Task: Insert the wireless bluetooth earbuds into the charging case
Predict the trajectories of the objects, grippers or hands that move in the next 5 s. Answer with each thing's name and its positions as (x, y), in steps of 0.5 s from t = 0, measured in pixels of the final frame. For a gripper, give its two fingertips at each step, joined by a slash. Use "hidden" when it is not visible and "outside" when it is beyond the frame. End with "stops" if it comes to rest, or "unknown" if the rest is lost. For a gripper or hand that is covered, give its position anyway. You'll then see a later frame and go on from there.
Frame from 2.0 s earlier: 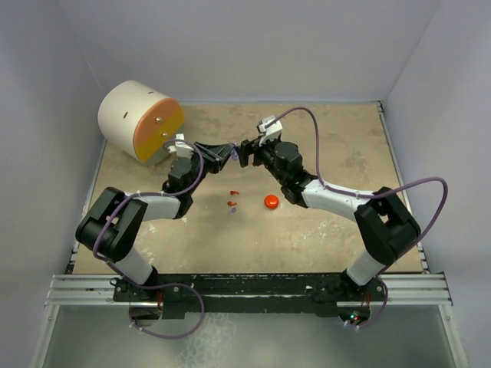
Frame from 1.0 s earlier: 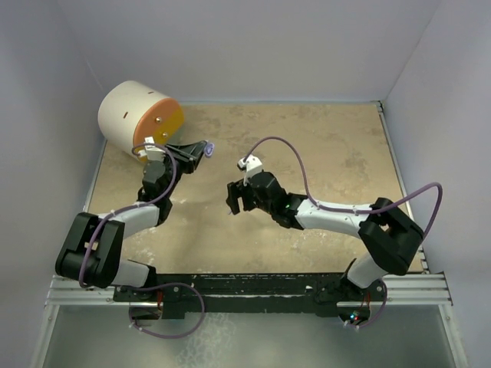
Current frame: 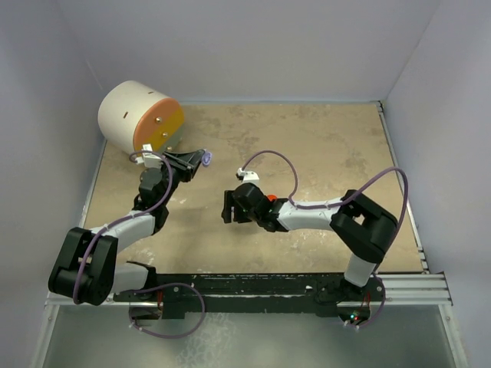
robot's right gripper: (223, 214)/(240, 212) (217, 213)/(234, 211) (217, 211)/(234, 209) (218, 207)/(234, 206) (218, 206)/(233, 204) (222, 205)/(233, 203) (225, 206)/(232, 205) (226, 207)/(231, 206) (228, 207)/(230, 207) (228, 197)/(231, 196) (250, 140)/(252, 140)

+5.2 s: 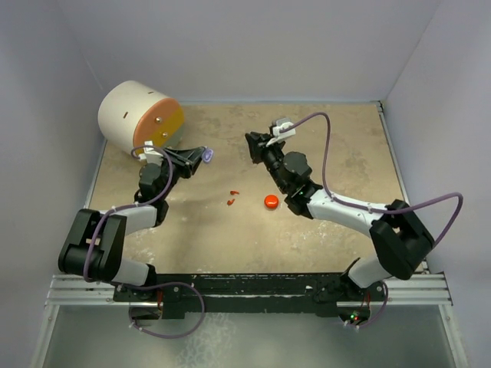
purple charging case: (207, 155) (210, 151) (212, 152) (217, 155) (220, 157) stops
robot's left gripper: (203, 151)/(203, 148) (206, 148)/(206, 145) (207, 147)/(206, 144) (212, 151)/(211, 147) (217, 153)/(217, 150) stops
robot's right gripper: (248, 133)/(250, 132) (240, 128)/(242, 127) (230, 149)/(232, 148) (229, 155)/(231, 154) (229, 156)/(230, 154) (227, 151)/(228, 149) (225, 147)/(226, 145) (224, 148)/(225, 146) (224, 149)/(225, 148) stops

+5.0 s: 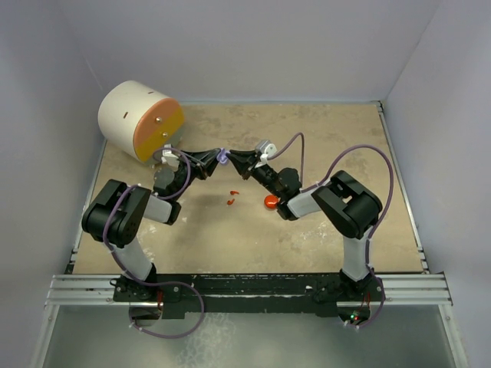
purple charging case: (222, 156) (222, 156) (222, 155) (223, 155) (223, 156) (220, 147) (224, 140) (227, 138) (228, 141) (229, 143) (227, 151)
purple earbud: (226, 153) (226, 153) (225, 153) (225, 154) (225, 154) (222, 146) (226, 138) hidden hidden hidden hidden
robot's left gripper: (221, 153)/(220, 150) (221, 152)/(220, 149) (221, 152)/(220, 149) (221, 152)/(220, 149) (221, 153)/(220, 150) (217, 146)/(216, 142) (219, 134)/(218, 130) (226, 138)/(225, 134) (228, 137)/(227, 134) (226, 142)/(225, 139) (225, 148)/(224, 144)
robot's right gripper: (228, 152)/(229, 151) (228, 152)/(230, 150) (228, 152)/(232, 148) (228, 148)/(233, 144) (246, 114)/(255, 108) (245, 134)/(267, 127) (239, 155)/(263, 148) (231, 149)/(256, 141) (228, 149)/(252, 141) (229, 149)/(254, 141) (240, 147)/(266, 141)

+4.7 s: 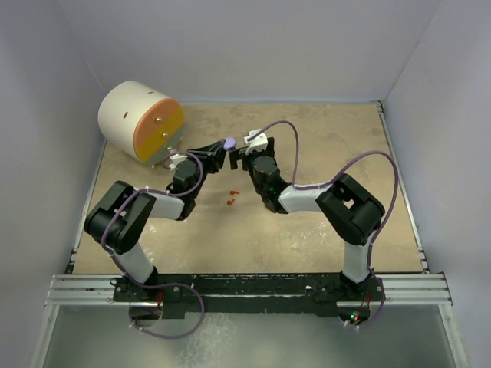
purple charging case: (229, 143) (226, 156) (223, 169) (219, 180) (216, 180) stops
robot's left gripper: (226, 145)/(224, 141) (225, 153)/(224, 150) (220, 173)/(221, 169) (213, 177)/(216, 174) (203, 179)/(212, 169) (188, 167)/(196, 156) (186, 174)/(195, 163) stops
robot's right gripper: (233, 148)/(258, 141) (245, 145)/(271, 141) (244, 145)/(269, 140) (246, 144)/(271, 140) (244, 154)/(269, 150) (253, 177)/(277, 178) (257, 197)/(281, 198) (246, 206)/(270, 205) (241, 206)/(265, 205) (240, 209)/(264, 207) (247, 209)/(272, 207)

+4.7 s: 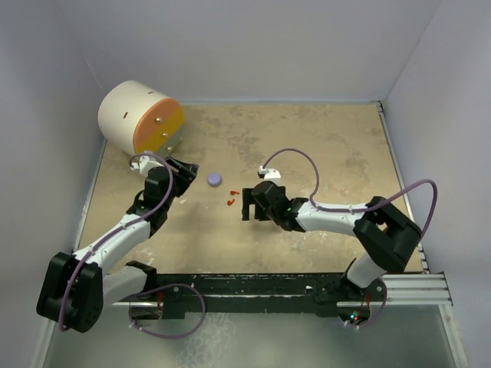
robot's right gripper: (244, 210)/(268, 208) (251, 208)/(276, 206) (251, 205)/(275, 202) (247, 202)/(271, 199) (240, 203)/(264, 199) (244, 204)/(268, 199) (249, 197)/(271, 192) (251, 197)/(269, 192) (250, 197)/(267, 191) (250, 198)/(264, 192) (250, 196)/(262, 191)

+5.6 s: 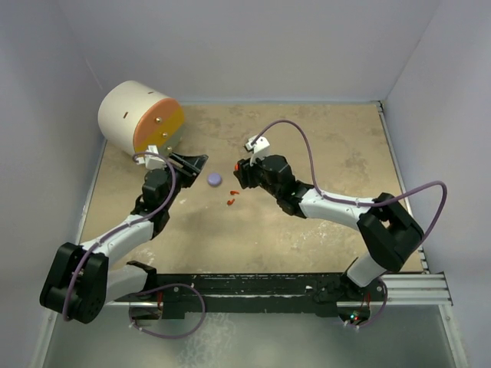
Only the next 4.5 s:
orange charging case: (239, 167) (232, 168) (230, 169) (229, 169) (228, 168) (227, 166) (227, 164) (229, 164) stops
robot's left gripper: (200, 164)/(206, 156) (211, 165)/(216, 159) (221, 167)/(226, 163) (224, 168)/(227, 164) (225, 167)/(227, 165) (224, 168)/(226, 166) (220, 161)/(222, 159) (224, 163)/(226, 161) stops
robot's right gripper: (235, 171)/(247, 164) (227, 174)/(237, 166) (225, 173)/(235, 165) (224, 174)/(234, 166) (225, 174)/(234, 166) (223, 175)/(241, 160) (245, 153)/(268, 142) (242, 161)/(264, 151) (240, 166)/(262, 156) (239, 166)/(261, 156)

